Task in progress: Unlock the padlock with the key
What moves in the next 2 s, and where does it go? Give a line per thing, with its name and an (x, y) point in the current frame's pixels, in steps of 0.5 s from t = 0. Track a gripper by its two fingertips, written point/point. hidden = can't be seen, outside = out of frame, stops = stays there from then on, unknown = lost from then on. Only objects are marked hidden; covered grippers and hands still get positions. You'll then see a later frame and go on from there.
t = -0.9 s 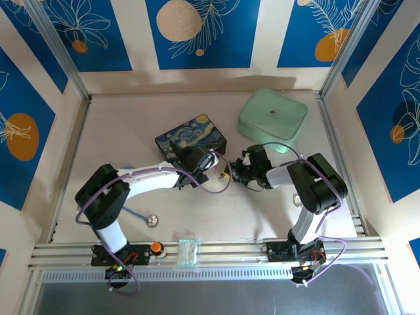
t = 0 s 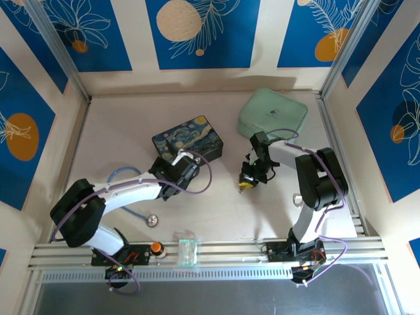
brass padlock with key: (241, 185) (248, 184) stops
robot's left gripper: (161, 163)/(181, 174) (145, 164)/(167, 169) (144, 159)/(167, 163) (130, 153)/(154, 153) (111, 161)/(135, 158)
robot's right gripper: (243, 185)/(244, 186) (247, 183)/(253, 185) (249, 182)/(258, 184) (254, 157)/(274, 159) (270, 155)/(291, 156)

